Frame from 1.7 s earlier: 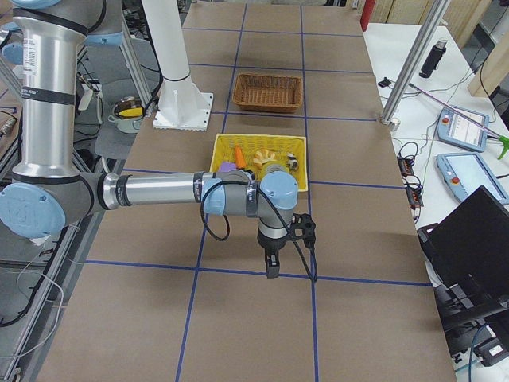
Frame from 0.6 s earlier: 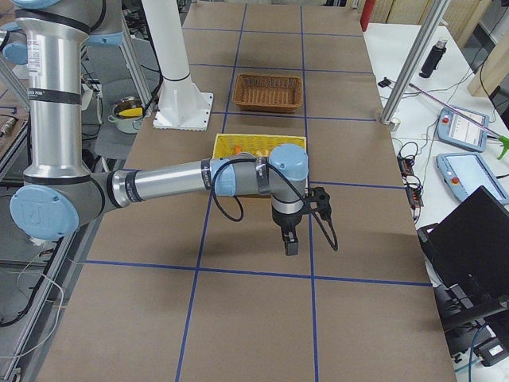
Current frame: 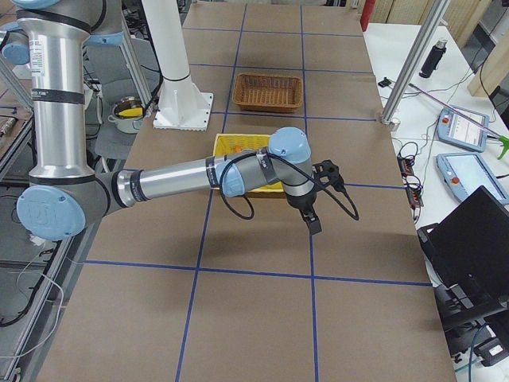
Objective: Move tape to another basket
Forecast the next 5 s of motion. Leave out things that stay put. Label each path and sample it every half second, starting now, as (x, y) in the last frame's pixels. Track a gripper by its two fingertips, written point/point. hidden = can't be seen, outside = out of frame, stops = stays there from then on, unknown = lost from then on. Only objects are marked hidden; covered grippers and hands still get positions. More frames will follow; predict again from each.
yellow tape roll: (275, 176) (275, 176) (275, 176) (275, 176) (275, 176) (282, 168) (294, 152) (307, 135) (312, 114) (304, 85) (295, 66)
robot's left gripper: outside outside outside outside outside outside outside outside (318, 1)/(310, 6) (312, 22)/(304, 21) (303, 31)/(295, 25)
robot's right gripper: (301, 206)/(313, 231) (303, 173)/(318, 194) (295, 159)/(310, 175) (279, 166)/(294, 179) (272, 173)/(286, 186) (275, 178)/(282, 184) (291, 176)/(294, 179) (318, 152)/(321, 155) (322, 116)/(325, 119) (309, 92)/(311, 95) (296, 70)/(298, 73)

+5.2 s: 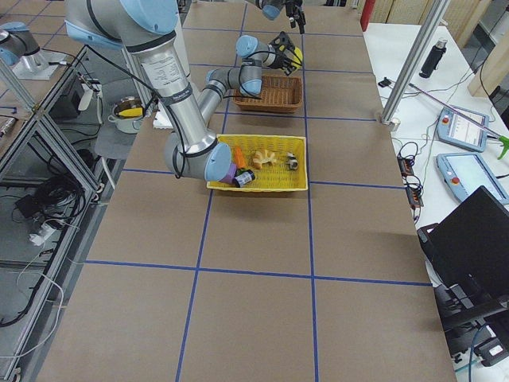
yellow tape roll: (292, 59) (290, 56) (289, 54) (287, 53) (286, 52) (285, 51) (286, 52) (286, 52) (280, 66) (274, 80) (269, 90)
robot's left gripper: (301, 35)/(293, 30) (299, 40)/(291, 35) (298, 42)/(290, 36) (295, 44)/(287, 39) (292, 47)/(283, 41) (288, 50)/(282, 45) (288, 51)/(283, 47) (288, 54)/(285, 51) (284, 63)/(284, 60) (276, 80)/(275, 77) (270, 87)/(270, 85)
robot's right gripper: (293, 66)/(295, 69) (292, 67)/(294, 70) (292, 62)/(294, 65) (290, 60)/(292, 63) (289, 59)/(291, 62) (288, 58)/(290, 60) (280, 56)/(289, 67) (293, 69)/(303, 83) (316, 108)/(323, 125) (327, 161)/(336, 182) (311, 207)/(320, 231)

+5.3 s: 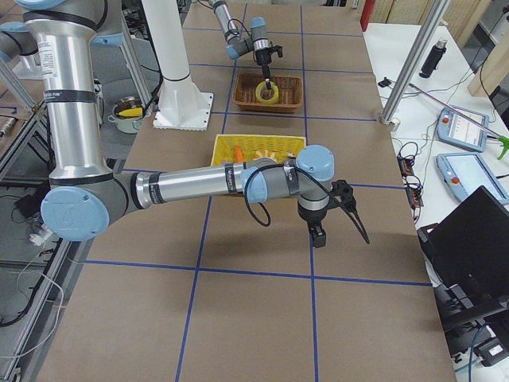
robot's left gripper: (269, 90)/(268, 89) (273, 86)/(270, 82) (290, 66)/(287, 62) (312, 30)/(309, 29) (317, 3)/(312, 9) outside outside outside outside/(285, 1) stops
robot's right gripper: (307, 218)/(316, 243) (307, 220)/(316, 246) (303, 224)/(312, 250) (295, 232)/(302, 259) (288, 244)/(293, 272) (281, 254)/(285, 283) (280, 256)/(284, 285) (280, 257)/(284, 286) (280, 256)/(284, 285) (280, 257)/(283, 286) (276, 259)/(279, 288)

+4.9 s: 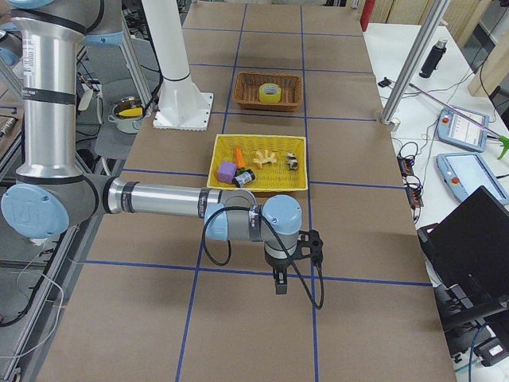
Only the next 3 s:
reacher stick with green handle: (463, 116) (463, 116) (463, 116) (463, 116) (463, 116) (465, 112) (469, 99)
robot's right gripper: (277, 259)/(280, 288) (273, 261)/(276, 290) (270, 260)/(271, 290) (265, 258)/(266, 288) (260, 255)/(262, 284) stops

